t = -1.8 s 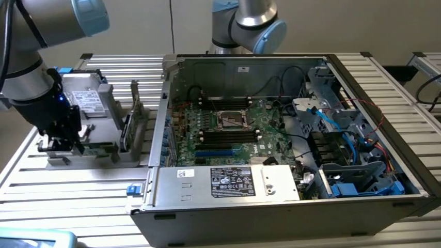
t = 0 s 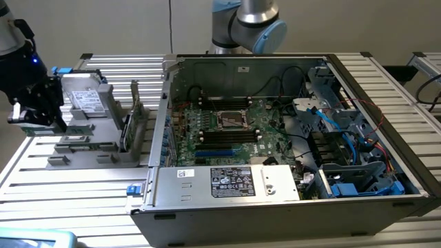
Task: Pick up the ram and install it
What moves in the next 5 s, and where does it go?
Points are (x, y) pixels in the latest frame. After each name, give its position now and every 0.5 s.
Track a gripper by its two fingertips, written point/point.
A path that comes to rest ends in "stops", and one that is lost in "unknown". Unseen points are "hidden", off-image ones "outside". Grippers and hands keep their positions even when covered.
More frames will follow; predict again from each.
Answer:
green RAM stick: (57, 130) (51, 124) (45, 116) (39, 107) (33, 102) (30, 99) (31, 99) (36, 101) (42, 102) (51, 101) (64, 102)
gripper: (62, 130)/(61, 132) (56, 123)/(55, 124) (50, 115)/(49, 116) (44, 106)/(43, 108) (37, 100)/(35, 102) (34, 98)/(33, 100) (35, 98)/(33, 100) (41, 101)/(40, 102) (49, 101)/(48, 103) (59, 101)/(58, 102) (72, 101)/(71, 103)

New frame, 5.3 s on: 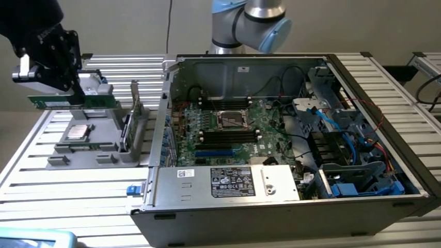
green RAM stick: (72, 102) (86, 101) (100, 101) (114, 101) (128, 100) (142, 99) (156, 99) (170, 99) (184, 99) (198, 98) (212, 98)
gripper: (80, 101)/(79, 103) (94, 101)/(93, 103) (108, 100)/(107, 102) (121, 99)/(121, 101) (135, 99)/(135, 101) (149, 99)/(149, 100) (163, 99)/(163, 100) (177, 99)/(177, 100) (190, 99)/(191, 100) (204, 98)/(204, 99) (217, 97)/(218, 99)

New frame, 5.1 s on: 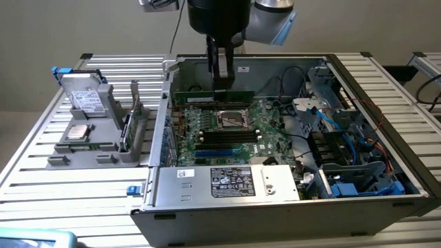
green RAM stick: (214, 98) (228, 98) (240, 99) (242, 96) (241, 92) (237, 91) (234, 93) (232, 95) stops
gripper: (220, 97)/(220, 98) (233, 97)/(234, 99) (245, 98)/(246, 99) (248, 94)/(248, 96) (245, 91)/(246, 92) (241, 90)/(242, 91) (236, 91)/(236, 92) (236, 95)/(236, 96) stops

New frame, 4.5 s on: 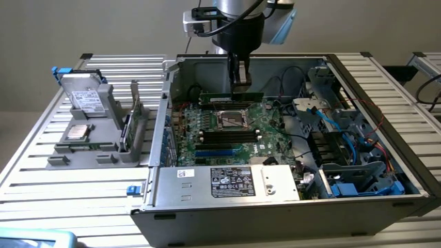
green RAM stick: (232, 98) (232, 98) (232, 99) (232, 101) (232, 104) (232, 107) (232, 111) (231, 114) (231, 116) (231, 119) (230, 121)
gripper: (235, 97)/(236, 98) (235, 97)/(236, 98) (235, 97)/(236, 99) (235, 101)/(235, 102) (235, 104)/(235, 106) (235, 108)/(235, 109) (235, 111)/(235, 112) (234, 114)/(234, 115) (234, 116)/(234, 117) (234, 117)/(234, 118) (234, 120)/(234, 121)

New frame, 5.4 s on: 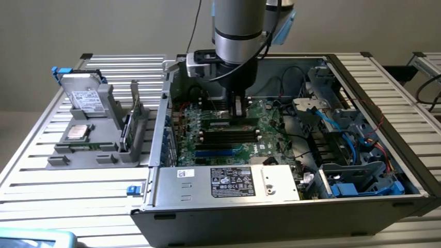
green RAM stick: (230, 123) (231, 125) (231, 126) (231, 127) (231, 128) (231, 129) (231, 131) stops
gripper: (233, 122)/(233, 123) (233, 124)/(234, 125) (235, 125)/(235, 126) (235, 126)/(235, 127) (235, 127)/(235, 128) (235, 128)/(235, 129) (234, 129)/(235, 131) stops

